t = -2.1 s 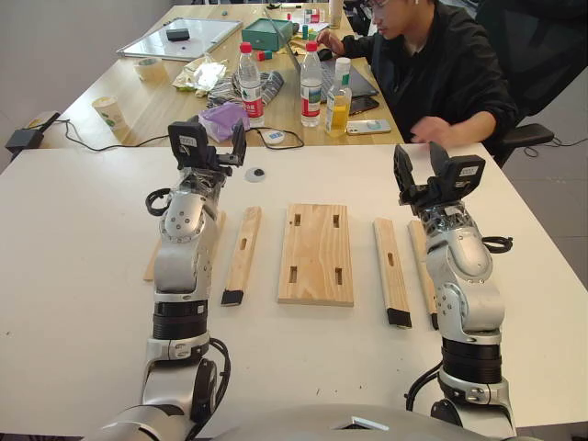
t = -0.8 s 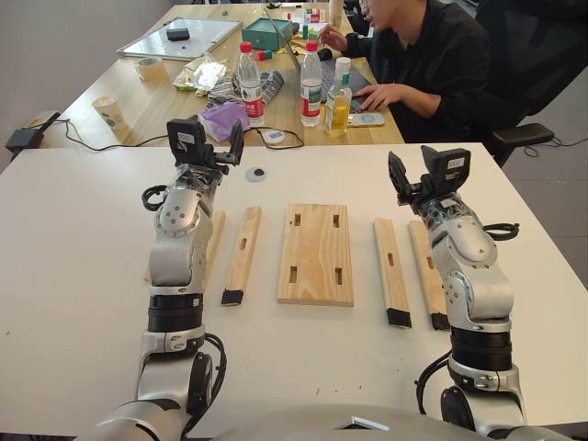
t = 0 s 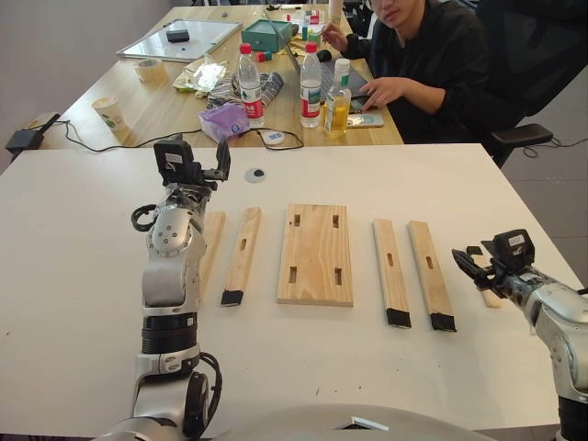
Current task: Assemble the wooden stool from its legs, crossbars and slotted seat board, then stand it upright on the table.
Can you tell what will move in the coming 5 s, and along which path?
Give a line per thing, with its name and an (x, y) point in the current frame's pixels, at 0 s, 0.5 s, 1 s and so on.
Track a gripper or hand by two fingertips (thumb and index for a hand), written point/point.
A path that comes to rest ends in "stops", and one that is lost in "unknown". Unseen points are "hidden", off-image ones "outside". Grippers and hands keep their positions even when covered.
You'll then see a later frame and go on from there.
short wooden crossbar with black tip: (483, 277) (483, 277) (483, 277) (465, 244) (395, 117) (358, 142) (334, 156) (331, 157) (309, 160) (257, 175) (218, 210)
left gripper: (178, 135)/(225, 137) (181, 134)/(227, 137) (184, 133)/(230, 137) (208, 134)/(249, 136) (306, 133)/(327, 128) (319, 119)/(339, 116) (326, 113)/(344, 111) (325, 120)/(336, 118) (305, 124)/(315, 126) (250, 141)/(264, 148) (208, 183)/(221, 187)
right gripper: (452, 250)/(481, 242) (480, 277)/(511, 274) (472, 290)/(500, 288) (462, 262)/(481, 259) (397, 151)/(419, 140) (363, 174)/(382, 160) (342, 188)/(359, 173) (339, 189)/(356, 174) (356, 205)/(375, 186) (394, 235)/(417, 212) (408, 231)/(433, 211)
hand on the left: (326, 40)/(321, 36) (332, 39)/(329, 32) (355, 32)/(341, 35) (344, 51)/(339, 50) (352, 53)/(346, 57) (339, 42)/(334, 45) (330, 34)/(323, 40) (333, 37)/(325, 45) stops
hand on the right: (369, 88)/(359, 90) (374, 83)/(363, 95) (363, 58)/(359, 75) (409, 135)/(405, 139) (390, 93)/(384, 99) (390, 78)/(382, 86) (394, 111)/(394, 122) outside outside outside outside

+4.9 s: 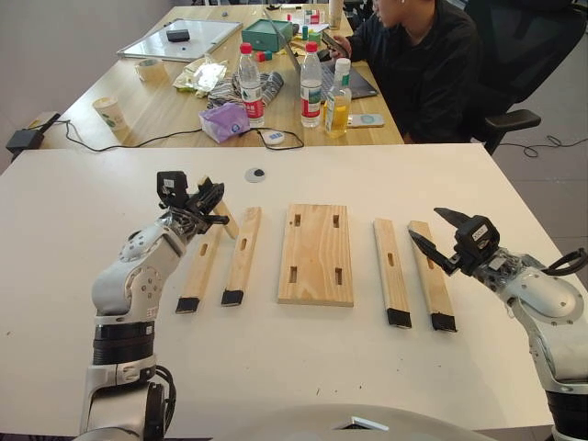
short wooden crossbar with black tip: (219, 208) (216, 220) (220, 217) (224, 221) (233, 226) (247, 233) (258, 239) (263, 243) (268, 246) stops
slotted wooden leg with black tip: (242, 255) (242, 255) (242, 255) (240, 255) (244, 258) (250, 262) (256, 266) (260, 267) (265, 268) stops
wooden seat board with four slots: (316, 255) (316, 255) (316, 255) (316, 255) (319, 256) (323, 258) (329, 260) (336, 262) (343, 265) stops
left gripper: (210, 180)/(223, 185) (200, 193)/(214, 197) (205, 189)/(219, 193) (211, 195)/(225, 198) (226, 203)/(238, 207) (247, 213)/(256, 217) (265, 222)/(272, 227) (270, 225)/(277, 231) (275, 228)/(283, 234) (278, 229)/(285, 235) (280, 229)/(286, 235)
right gripper: (408, 230)/(434, 209) (406, 236)/(430, 215) (407, 237)/(432, 216) (407, 239)/(431, 218) (391, 227)/(414, 205) (364, 205)/(386, 183) (335, 192)/(355, 171) (299, 211)/(311, 197) (264, 230)/(268, 223) (257, 232)/(260, 227) (274, 205)/(278, 200)
hand on the left: (334, 38)/(325, 48) (334, 40)/(325, 49) (334, 39)/(325, 49) (332, 43)/(325, 51) (332, 46)/(325, 54) (332, 48)/(326, 57) (333, 51)/(327, 59) (335, 51)/(328, 60) (337, 51)/(330, 60) stops

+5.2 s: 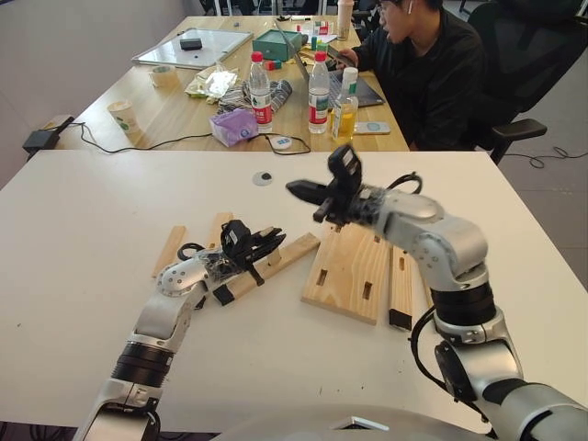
short wooden crossbar with black tip: (270, 246) (263, 240) (262, 240) (262, 240) (255, 211) (272, 133) (291, 108) (297, 115) (301, 142) (308, 187) (315, 232)
slotted wooden leg with black tip: (266, 269) (264, 268) (263, 268) (263, 268) (257, 243) (311, 168) (350, 146) (359, 153) (372, 165) (392, 183) (413, 202)
left gripper: (281, 229)/(286, 235) (266, 206)/(280, 223) (226, 217)/(246, 245) (238, 275)/(255, 299) (232, 252)/(249, 267) (264, 208)/(281, 219) (286, 200)/(304, 212) (291, 208)/(309, 221) (284, 210)/(298, 222) (270, 214)/(280, 223) (256, 217)/(261, 223)
right gripper: (286, 186)/(290, 183) (322, 164)/(326, 161) (334, 169)/(336, 165) (326, 176)/(329, 173) (347, 161)/(350, 157) (350, 182)/(350, 175) (351, 167)/(352, 177) (339, 145)/(345, 165) (341, 157)/(349, 170) (360, 183)/(368, 183) (379, 208)/(387, 196)
hand on the left: (340, 51)/(333, 61) (335, 40)/(327, 49) (333, 41)/(325, 49) (334, 43)/(326, 51) (334, 40)/(327, 49) (334, 40)/(326, 49) (334, 40)/(326, 49) (333, 42)/(327, 49) (334, 44)/(327, 50) stops

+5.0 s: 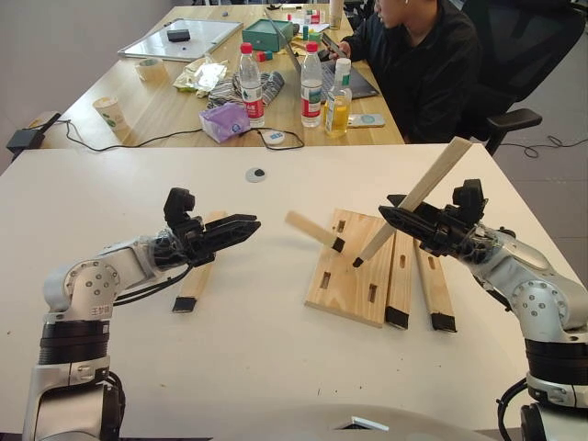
short wooden crossbar with black tip: (315, 232) (308, 238) (302, 244) (300, 245) (300, 245) (301, 246) (302, 248) (303, 250) (317, 231) (332, 202) (328, 204)
slotted wooden leg with black tip: (413, 202) (365, 205) (316, 209) (307, 209) (300, 205) (273, 201) (267, 223) (261, 245) (254, 251) (249, 253) (249, 253)
left gripper: (256, 217)/(261, 223) (266, 225)/(273, 233) (276, 233)/(285, 242) (274, 242)/(291, 254) (268, 237)/(284, 245) (249, 222)/(267, 228) (243, 243)/(263, 249) (237, 265)/(259, 271) (244, 218)/(274, 238) (283, 160)/(307, 197) (308, 183)/(321, 220)
right gripper: (379, 208)/(387, 196) (335, 206)/(343, 198) (292, 204)/(299, 201) (281, 204)/(288, 200) (289, 205)/(298, 201) (321, 218)/(337, 213) (315, 236)/(325, 226) (308, 254)/(314, 239) (323, 237)/(323, 223) (344, 204)/(336, 193) (339, 203)/(327, 195)
hand on the right: outside outside outside (390, 82)/(383, 89) (365, 81)/(354, 87) (360, 79)/(350, 87) (360, 72)/(351, 79) (359, 65)/(353, 70) (383, 95)/(377, 101) (413, 138)/(408, 144) (411, 138)/(406, 144)

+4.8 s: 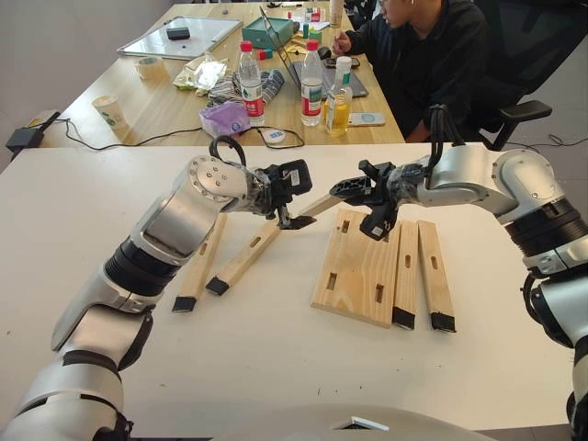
short wooden crossbar with black tip: (327, 202) (329, 207) (330, 211) (326, 208) (300, 201) (229, 194) (239, 212) (244, 217) (253, 221) (265, 226) (274, 229)
slotted wooden leg with black tip: (249, 253) (249, 253) (249, 253) (249, 253) (249, 253) (249, 253) (250, 253) (248, 253) (255, 253) (263, 254) (271, 255)
left gripper: (301, 180)/(317, 220) (319, 186)/(328, 222) (328, 200)/(328, 216) (327, 200)/(324, 212) (294, 197)/(300, 208) (227, 197)/(235, 199) (236, 213)/(244, 216) (241, 219)/(248, 223) (250, 223)/(258, 228) (261, 227)/(269, 232) (270, 230)/(278, 236)
right gripper: (341, 199)/(329, 192) (336, 208)/(324, 200) (336, 211)/(325, 203) (333, 208)/(322, 198) (358, 160)/(345, 140) (422, 164)/(427, 137) (424, 166)/(431, 138) (424, 167)/(432, 139) (377, 158)/(386, 138) (320, 146)/(329, 135) (290, 149)/(298, 143)
hand on the left: (338, 43)/(334, 40) (343, 46)/(340, 49) (342, 47)/(336, 51) (340, 46)/(334, 50) (344, 47)/(338, 51) (343, 48)/(337, 51) (341, 48)/(335, 51) (340, 47)/(334, 51) (341, 50)/(336, 53) stops

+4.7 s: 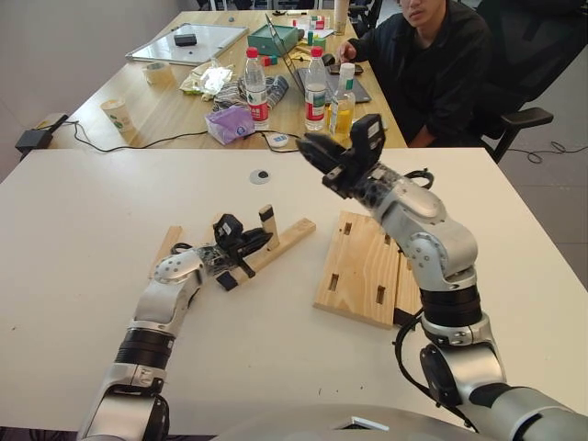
short wooden crossbar with black tip: (269, 228) (278, 230) (286, 232) (288, 231) stops
slotted wooden leg with black tip: (266, 255) (274, 256) (281, 258) stops
left gripper: (266, 229)/(273, 234) (273, 231)/(281, 236) (281, 233)/(289, 238) (282, 228)/(291, 235) (282, 221)/(291, 231) (282, 214)/(292, 226) (281, 217)/(293, 230) (277, 220)/(291, 234) (268, 220)/(282, 231) (271, 219)/(284, 226) (284, 215)/(292, 220)
right gripper: (297, 141)/(306, 134) (286, 154)/(293, 148) (276, 167)/(281, 163) (289, 164)/(294, 160) (308, 158)/(313, 154) (327, 152)/(332, 148) (328, 177)/(333, 173) (326, 202)/(331, 199) (330, 200)/(334, 196) stops
hand on the left: (344, 54)/(339, 58) (339, 54)/(332, 57) (334, 54)/(325, 57) (334, 53)/(324, 56) (335, 51)/(326, 54) stops

